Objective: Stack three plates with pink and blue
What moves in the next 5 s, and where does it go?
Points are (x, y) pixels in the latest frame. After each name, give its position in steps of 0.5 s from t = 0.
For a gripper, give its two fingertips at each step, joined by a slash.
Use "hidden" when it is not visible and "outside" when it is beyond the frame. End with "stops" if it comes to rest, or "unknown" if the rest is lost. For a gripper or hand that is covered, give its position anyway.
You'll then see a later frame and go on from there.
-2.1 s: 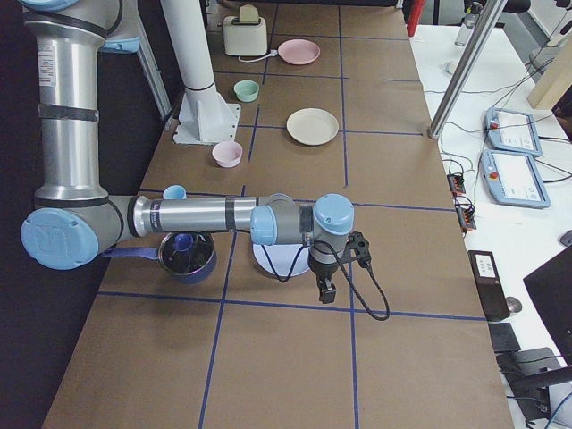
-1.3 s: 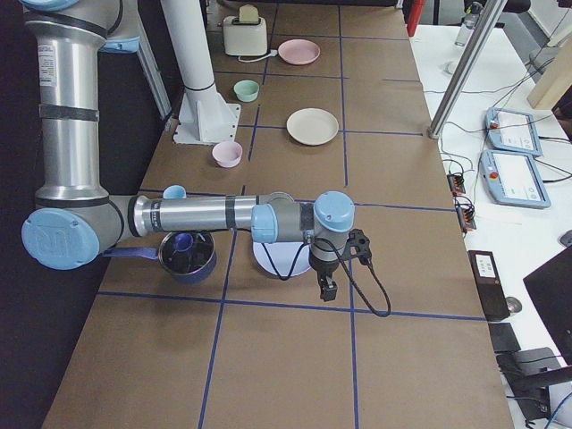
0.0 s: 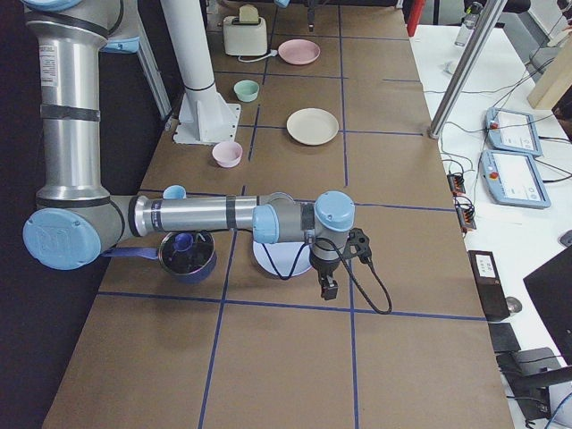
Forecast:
pink plate: (299, 52) (299, 52) (299, 53) (303, 62) (311, 79) (319, 97) (311, 115) (311, 119) (312, 124) stops
left gripper: (311, 31)/(311, 29) (303, 42)/(303, 40) (301, 44)/(301, 42) (303, 52)/(303, 50) (309, 68)/(309, 66) (314, 84)/(314, 82) (309, 95)/(309, 92) (314, 83)/(314, 80) (319, 71)/(319, 68) outside outside

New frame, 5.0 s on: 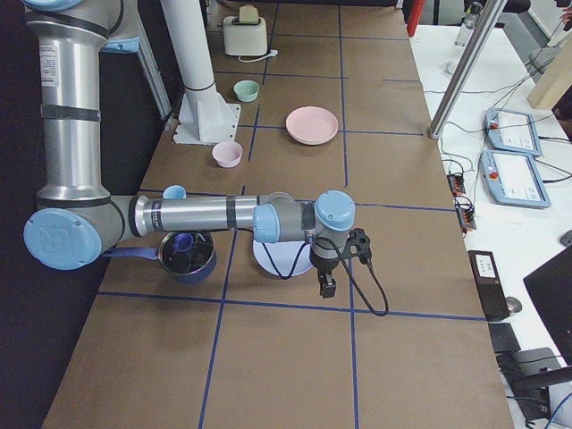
blue plate: (284, 253) (286, 249) (287, 246) (288, 243) (289, 240) (305, 202) (313, 169) (314, 143) (315, 121) stops
right gripper: (328, 298)/(326, 293) (312, 293)/(311, 288) (300, 289)/(299, 284) (295, 287)/(295, 282) (290, 285)/(290, 280) (303, 246)/(303, 242) (307, 205)/(308, 201) (306, 167)/(307, 164) (307, 138)/(308, 135) (322, 155)/(322, 151) (337, 172)/(337, 168)

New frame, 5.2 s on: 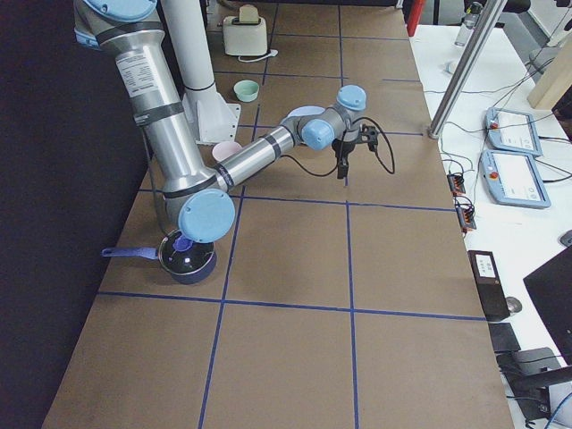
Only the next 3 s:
right gripper: (342, 179)/(342, 174) (331, 243)/(331, 238) (319, 290)/(319, 285) (309, 298)/(309, 292) stops

